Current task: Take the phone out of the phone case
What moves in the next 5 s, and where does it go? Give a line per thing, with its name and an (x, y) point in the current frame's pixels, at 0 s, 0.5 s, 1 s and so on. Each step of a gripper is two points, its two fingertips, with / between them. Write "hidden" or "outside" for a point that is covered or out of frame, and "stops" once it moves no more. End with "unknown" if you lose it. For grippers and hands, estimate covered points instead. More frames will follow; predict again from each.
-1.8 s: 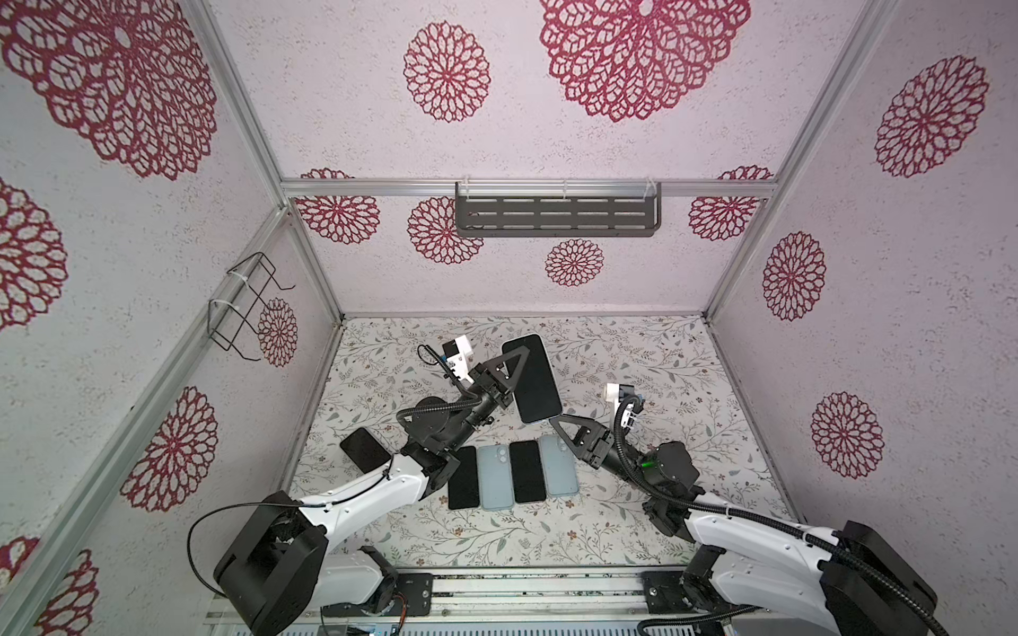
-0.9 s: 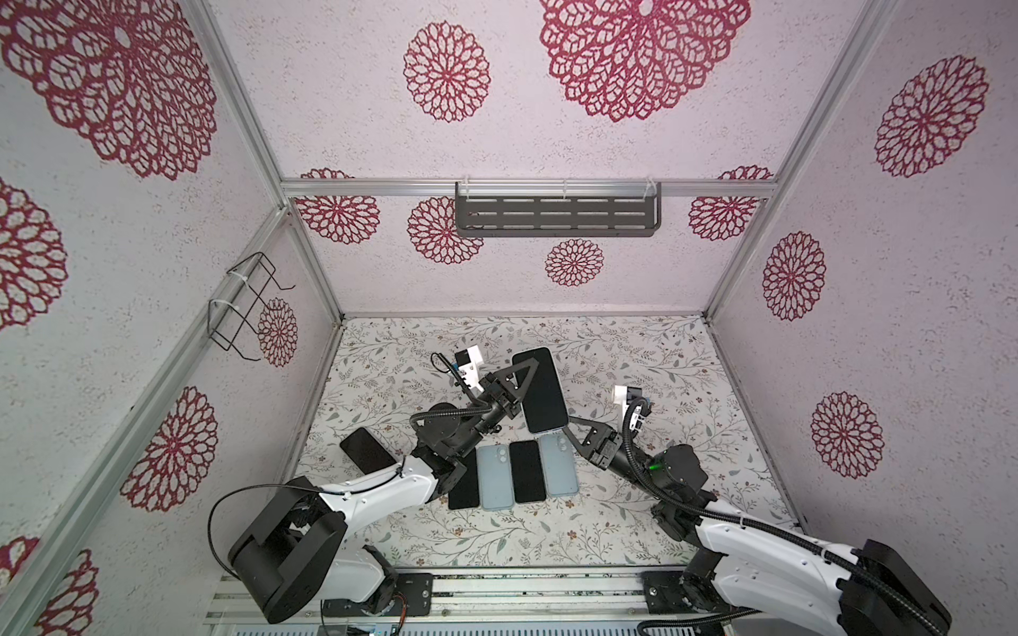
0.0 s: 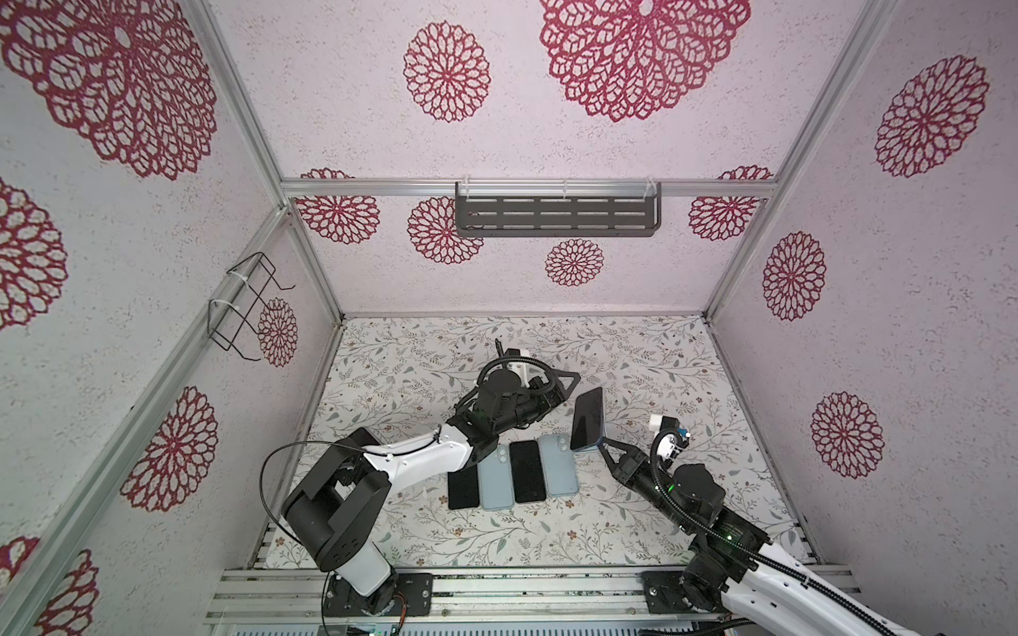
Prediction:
black phone: (587, 418) (595, 421) (600, 425) (602, 428) (605, 431) (607, 432) (602, 428) (584, 414) (579, 418) (584, 425) (592, 431)
light blue phone case: (587, 420) (596, 423) (601, 427) (604, 430) (607, 432) (609, 432) (609, 430) (612, 430) (635, 420) (658, 412) (677, 411)
robot's left gripper: (561, 394)/(580, 378) (576, 409)/(610, 412) (581, 423)/(612, 445) (581, 429)/(603, 448) (586, 438)/(596, 447) (592, 441)/(596, 444) (589, 435)/(592, 438) (575, 420)/(578, 423) (576, 425)/(579, 429) (595, 433)/(597, 436) (602, 438)/(604, 441)
robot's right gripper: (598, 440)/(599, 441) (606, 439)/(607, 440) (602, 442)/(604, 444) (601, 446)/(603, 447) (601, 446)/(603, 447) (603, 445)/(604, 447) (605, 446)/(607, 447) (618, 463)/(620, 465) (641, 450)/(643, 452) (669, 427)/(672, 429) (677, 436)/(681, 437)

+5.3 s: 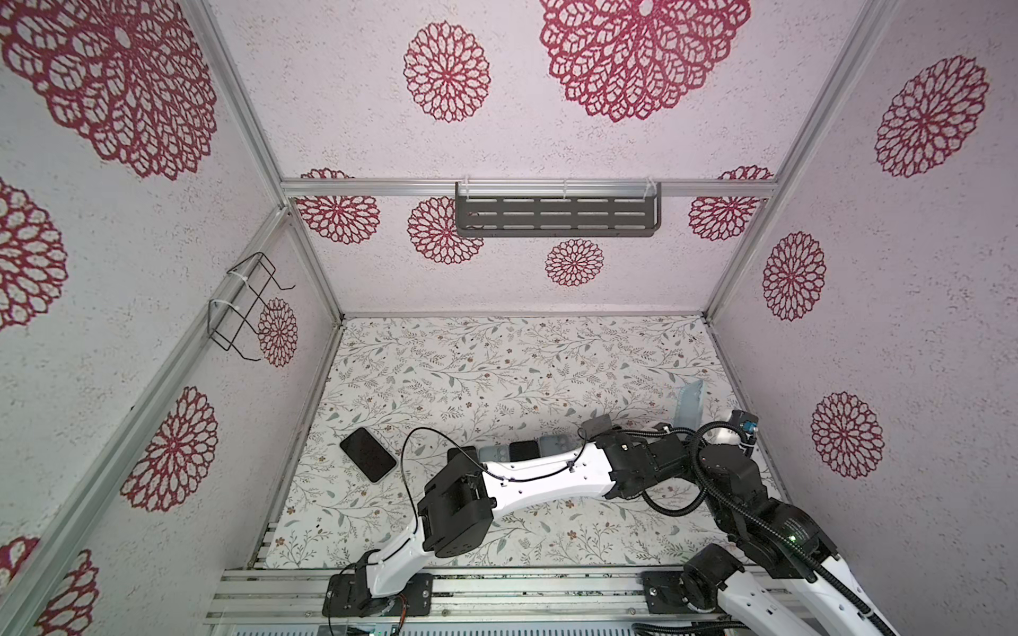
light blue phone case: (687, 410) (692, 417) (697, 421) (702, 428) (709, 433) (713, 437) (715, 440) (711, 440) (660, 421) (663, 405) (661, 408)
robot's left gripper: (604, 438)/(606, 441) (602, 441)/(604, 445) (602, 445)/(603, 448) (601, 448)/(602, 452) (598, 451)/(599, 455) (595, 456)/(595, 460) (593, 458)/(596, 471) (588, 449)/(598, 480) (563, 442)/(589, 476) (554, 444)/(584, 470) (548, 445)/(561, 450)
robot's right gripper: (684, 439)/(689, 440) (688, 445)/(692, 447) (691, 450)/(695, 452) (696, 458)/(701, 460) (704, 464)/(709, 465) (710, 470)/(715, 472) (712, 471)/(717, 472) (707, 471)/(712, 473) (664, 449)/(668, 450) (667, 430)/(671, 432) (666, 435)/(670, 436)

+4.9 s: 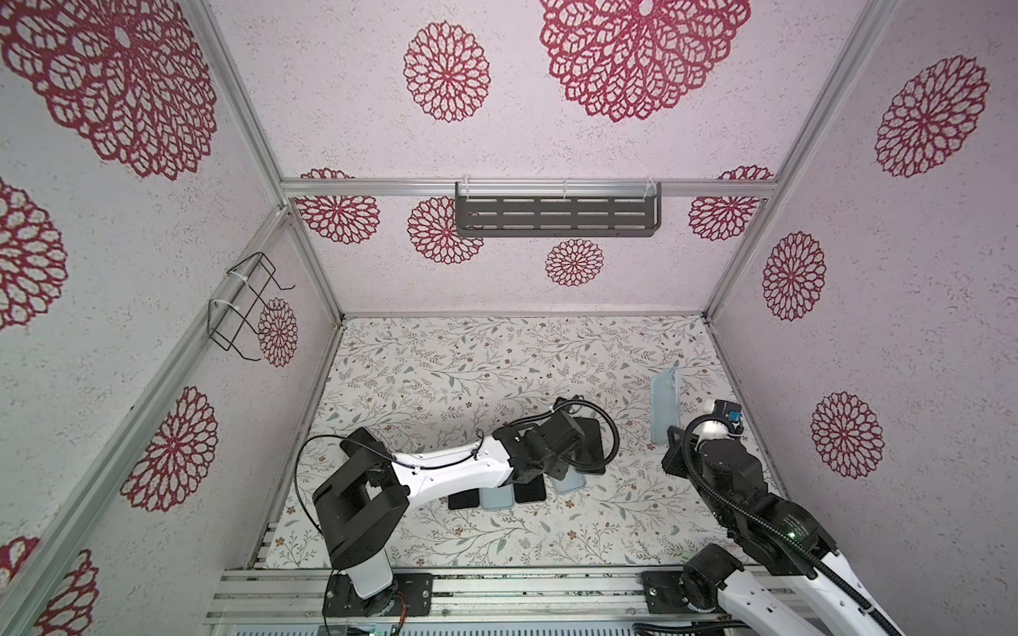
black phone: (587, 445) (587, 445) (587, 445) (587, 445) (587, 445) (586, 446) (575, 453) (557, 467) stops
light blue phone case: (665, 405) (647, 418) (639, 429) (633, 435) (615, 437) (606, 437) (596, 443) (579, 455) stops
light blue phone case: (562, 460) (562, 460) (562, 460) (562, 460) (558, 460) (555, 458) (548, 459) (538, 461) stops
robot's left gripper: (548, 448)/(565, 456) (560, 451)/(568, 454) (566, 461)/(573, 463) (571, 464)/(580, 468) (549, 458)/(559, 462) (540, 441)/(554, 447) (506, 430)/(537, 438) (443, 428)/(487, 424) (476, 434)/(518, 437) (496, 452)/(536, 454) (512, 463)/(533, 465)
robot's right gripper: (668, 430)/(672, 431) (653, 440)/(657, 441) (645, 452)/(648, 453) (641, 455)/(645, 456) (628, 452)/(631, 453) (621, 451)/(624, 452) (616, 457)/(619, 458) (593, 473)/(596, 473) (606, 469)/(613, 470) (598, 473)/(614, 476) (591, 472)/(611, 473)

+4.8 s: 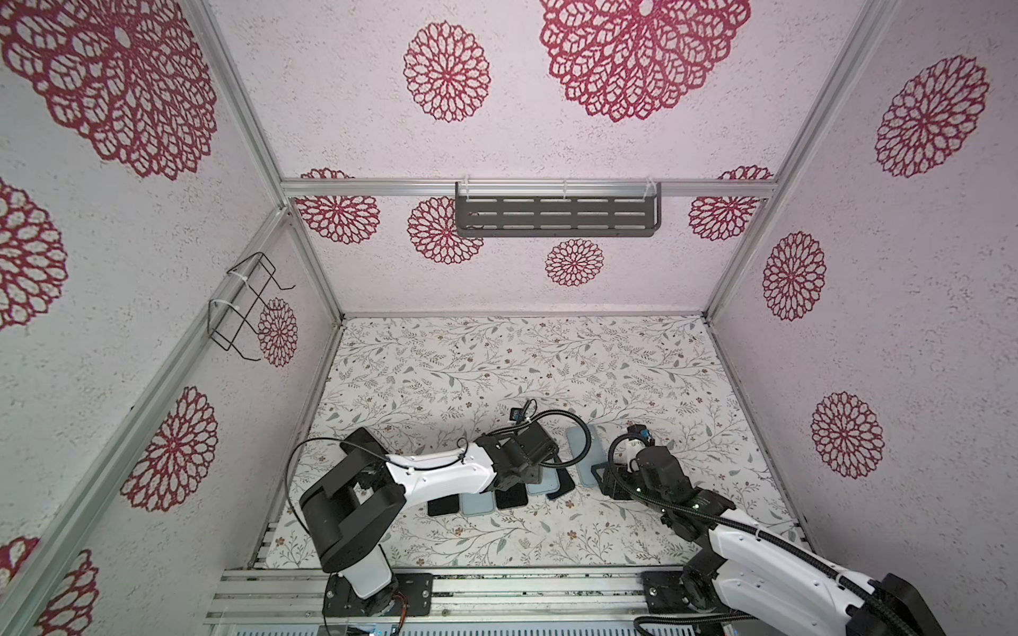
black phone: (444, 483) (444, 483) (442, 484) (432, 486) (422, 487) (416, 487) (410, 488) stops
light blue phone case: (476, 482) (476, 482) (474, 483) (465, 485) (455, 488) (449, 489) (444, 491) stops
black phone: (509, 475) (509, 475) (507, 477) (497, 481) (488, 486) (484, 488) (478, 489) stops
light blue phone case: (538, 461) (538, 461) (536, 463) (528, 469) (520, 476) (516, 478) (510, 483) stops
robot's left gripper: (506, 461)/(535, 463) (515, 461)/(531, 463) (510, 464)/(523, 465) (499, 471)/(511, 472) (491, 475)/(503, 476) (487, 479)/(500, 479) (478, 485)/(493, 485) (481, 463)/(518, 462) (419, 432)/(463, 420) (382, 435)/(426, 418) (365, 439)/(408, 420)
robot's right gripper: (592, 470)/(612, 471) (589, 475)/(610, 476) (587, 471)/(607, 471) (574, 475)/(593, 474) (564, 474)/(585, 472) (560, 474)/(580, 472) (555, 473)/(577, 471) (566, 461)/(592, 458) (586, 462)/(596, 462) (563, 473)/(572, 471) (554, 478)/(575, 474)

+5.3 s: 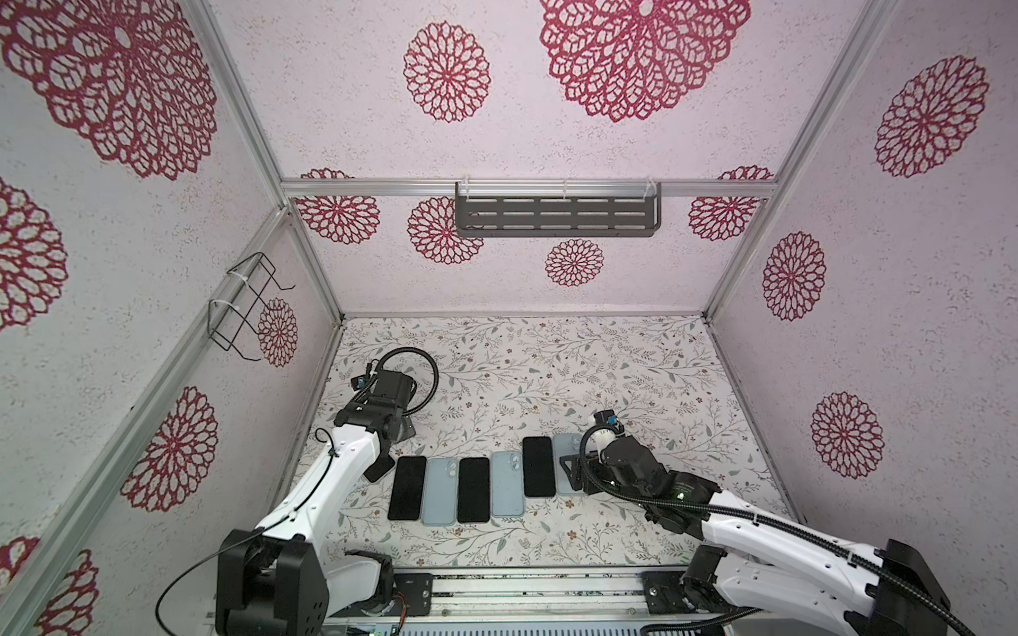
black phone in a case: (367, 453) (367, 453) (367, 453) (367, 453) (368, 452) (369, 449) (366, 445) (362, 428) (411, 379) (478, 349) (493, 348)
robot's left gripper: (352, 444)/(394, 428) (354, 472)/(393, 453) (358, 475)/(389, 447) (358, 469)/(382, 443) (357, 469)/(381, 445) (360, 463)/(382, 444) (363, 459)/(379, 446) (367, 446)/(371, 443) (425, 359)/(427, 357) (489, 340)/(490, 338) (504, 337)/(505, 335)
robot's right gripper: (561, 460)/(590, 455) (557, 450)/(585, 444) (530, 437)/(555, 430) (485, 415)/(506, 410) (451, 407)/(469, 403) (441, 409)/(457, 406) (440, 412)/(456, 410) (446, 420)/(463, 418) (498, 362)/(506, 368) (515, 352)/(514, 362) (516, 354)/(515, 355)

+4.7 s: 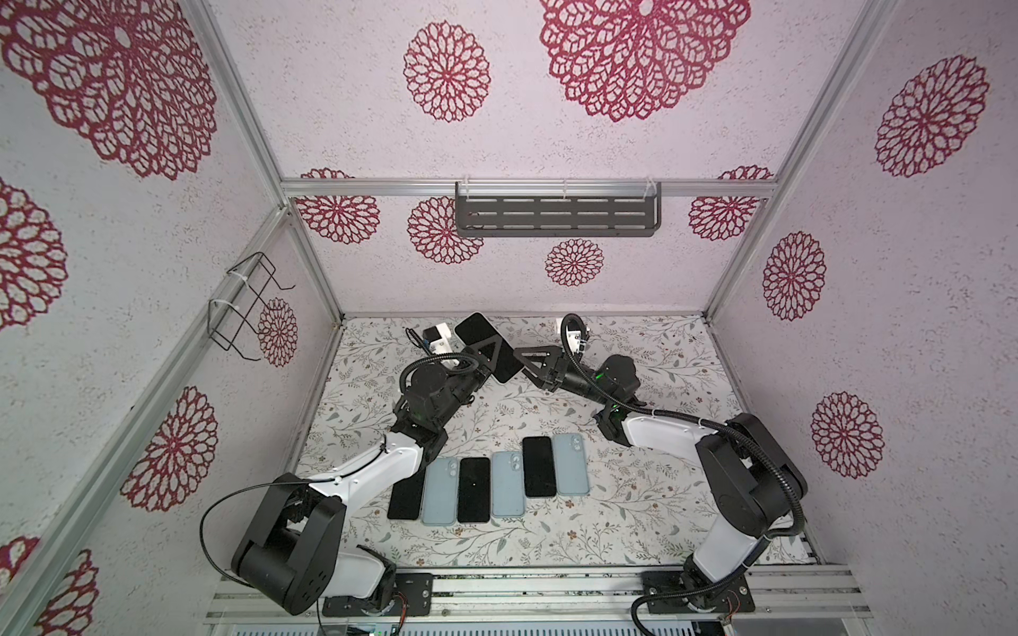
black phone in a case: (488, 348) (495, 348) (510, 354) (518, 359) (522, 358) (525, 349) (522, 345) (527, 334) (534, 344) (532, 331) (540, 335)
robot's left gripper: (498, 340)/(499, 338) (506, 343)/(511, 333) (503, 365)/(511, 351) (504, 360)/(506, 354) (504, 357)/(504, 355) (508, 344)/(508, 342) (506, 342)/(506, 341) (513, 338)/(513, 336) (518, 330)/(519, 327) (516, 315)/(518, 313) (539, 320)/(541, 321)
robot's right gripper: (516, 350)/(514, 358) (518, 354)/(518, 355) (543, 357)/(543, 358) (542, 366)/(542, 367) (546, 369)/(547, 377) (541, 376)/(539, 378) (539, 377)/(538, 378) (540, 376)/(541, 376) (554, 374)/(556, 372) (585, 386)/(606, 366) (571, 417)/(584, 392)

